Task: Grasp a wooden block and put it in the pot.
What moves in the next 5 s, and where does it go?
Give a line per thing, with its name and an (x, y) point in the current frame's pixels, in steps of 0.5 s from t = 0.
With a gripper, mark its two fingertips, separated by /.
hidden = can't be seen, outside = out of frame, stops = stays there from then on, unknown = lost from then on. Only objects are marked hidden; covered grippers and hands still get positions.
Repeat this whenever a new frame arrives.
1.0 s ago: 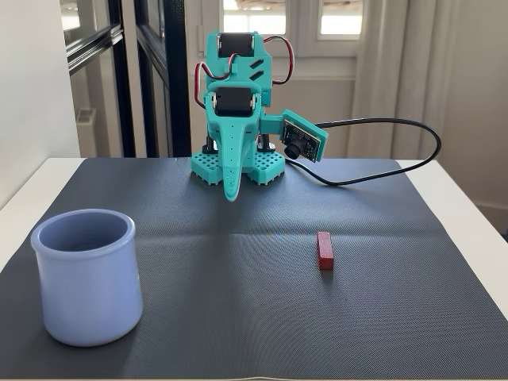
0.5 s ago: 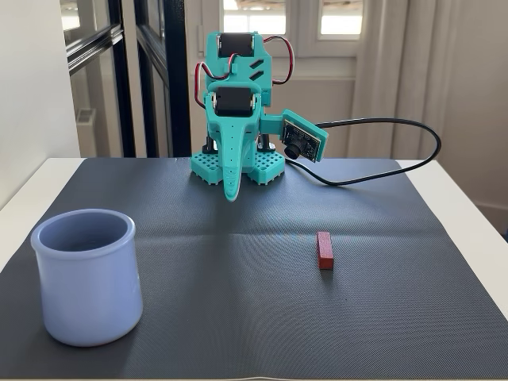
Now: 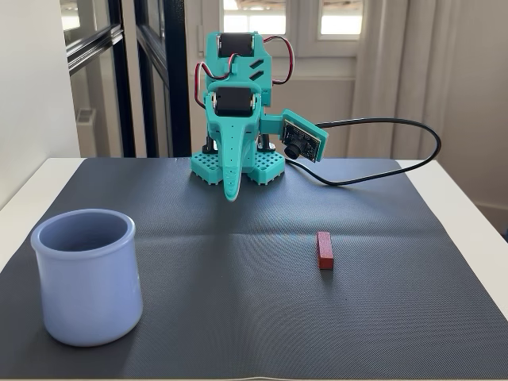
red wooden block: (325, 251) (325, 251) (325, 251) (325, 251) (325, 251) (325, 251) (325, 251) (325, 251) (325, 251) (329, 243) (334, 233)
gripper: (231, 198)/(231, 198) (231, 198)/(231, 198) (250, 163)/(250, 162) (279, 122)/(267, 117) (349, 162)/(330, 167) (355, 213)/(334, 215) (344, 239)/(316, 239) (351, 239)/(322, 239) (349, 250)/(320, 249) (350, 249)/(340, 249) (353, 246)/(343, 246)

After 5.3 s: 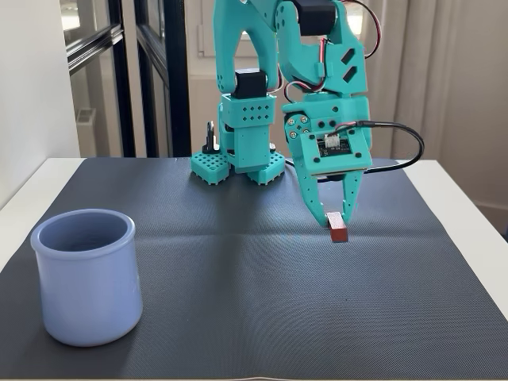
red wooden block: (337, 227) (264, 172) (154, 145) (108, 173) (82, 180) hidden hidden hidden hidden hidden hidden
gripper: (344, 226)/(333, 227) (274, 175)/(262, 177) (167, 150)/(156, 150) (123, 179)/(112, 177) (97, 185)/(86, 183) (94, 186)/(66, 182) (126, 182)/(125, 182) (193, 92)/(193, 92) (225, 149)/(225, 149) (234, 194)/(234, 194) (241, 198)/(241, 198)

